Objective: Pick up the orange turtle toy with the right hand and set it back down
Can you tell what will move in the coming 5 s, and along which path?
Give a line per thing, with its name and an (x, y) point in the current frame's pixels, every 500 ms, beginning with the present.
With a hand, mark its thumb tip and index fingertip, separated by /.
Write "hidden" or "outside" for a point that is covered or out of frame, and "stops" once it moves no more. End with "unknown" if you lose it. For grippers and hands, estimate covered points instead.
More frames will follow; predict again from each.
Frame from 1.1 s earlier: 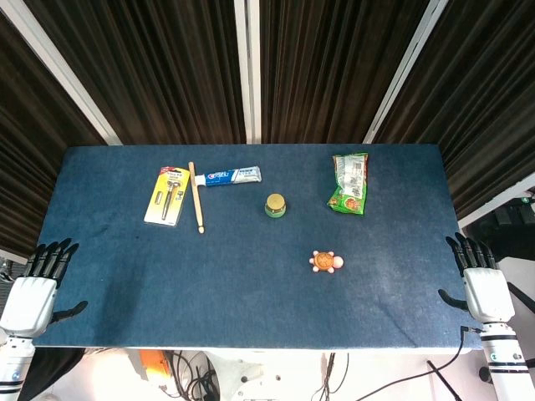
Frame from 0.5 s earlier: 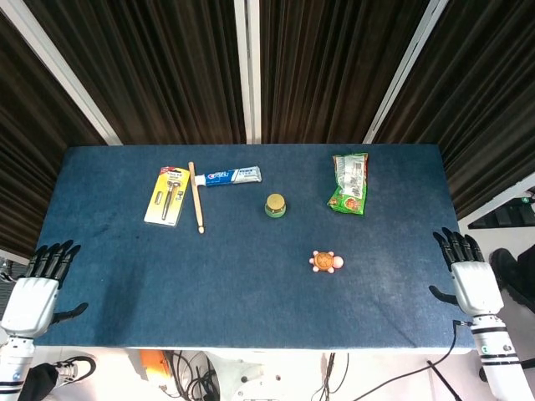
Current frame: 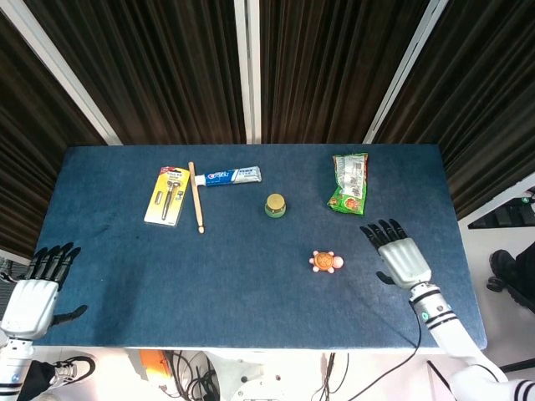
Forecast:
left robot hand: (87, 307)/(81, 248) (84, 307)/(77, 249) (79, 307)/(70, 250) stops
right robot hand: (377, 272)/(360, 226) (341, 270)/(322, 234) (332, 270)/(317, 249) (328, 269)/(317, 252) (333, 268)/(322, 249) (331, 270)/(319, 247) (330, 267)/(323, 254) (331, 265)/(324, 253) (335, 268)/(323, 248) (331, 268)/(327, 259) (332, 269)/(329, 258)

